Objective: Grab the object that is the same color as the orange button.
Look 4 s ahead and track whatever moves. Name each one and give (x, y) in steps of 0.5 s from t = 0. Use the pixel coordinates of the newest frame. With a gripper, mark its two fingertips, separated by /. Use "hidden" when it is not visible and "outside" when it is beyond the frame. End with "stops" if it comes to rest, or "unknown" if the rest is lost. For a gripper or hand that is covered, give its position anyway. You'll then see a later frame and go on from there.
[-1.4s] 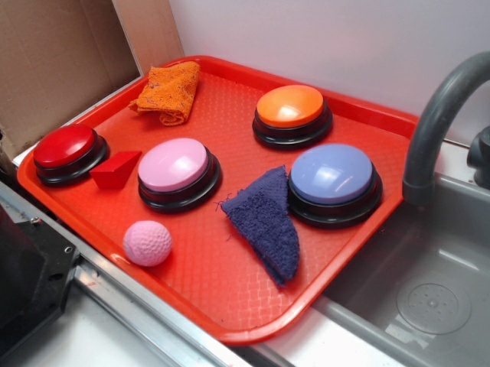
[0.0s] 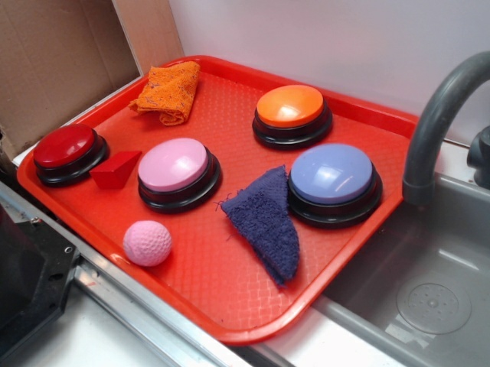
orange cloth: (169, 92) (169, 92) (169, 92) (169, 93) (168, 95) (167, 97) (161, 98) (163, 98) (130, 81)
robot's right gripper: outside (91, 22)/(133, 21) (99, 32)/(143, 34) (111, 33)/(162, 30) (159, 71)/(206, 68) (171, 99)/(208, 95) (175, 102)/(197, 102) (181, 105)/(197, 107) (150, 84)/(168, 85)

